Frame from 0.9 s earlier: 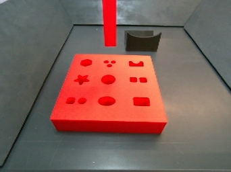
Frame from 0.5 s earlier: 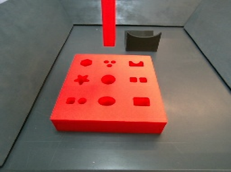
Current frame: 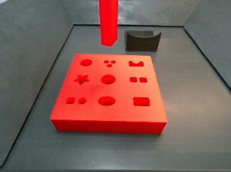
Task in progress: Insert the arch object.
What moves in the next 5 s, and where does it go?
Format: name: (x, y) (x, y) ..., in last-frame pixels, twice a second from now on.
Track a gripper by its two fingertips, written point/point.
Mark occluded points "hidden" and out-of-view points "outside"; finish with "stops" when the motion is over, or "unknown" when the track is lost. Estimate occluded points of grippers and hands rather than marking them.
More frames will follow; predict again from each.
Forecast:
red arch-shaped peg: (109, 12) (110, 12) (113, 12) (119, 14) (126, 17) (130, 17) (141, 19) (145, 25) (141, 31) (139, 33) (140, 40)
gripper: outside outside outside outside outside outside outside (149, 12)/(147, 7) (143, 18)/(142, 13) (141, 21)/(140, 15) (144, 28)/(143, 22)

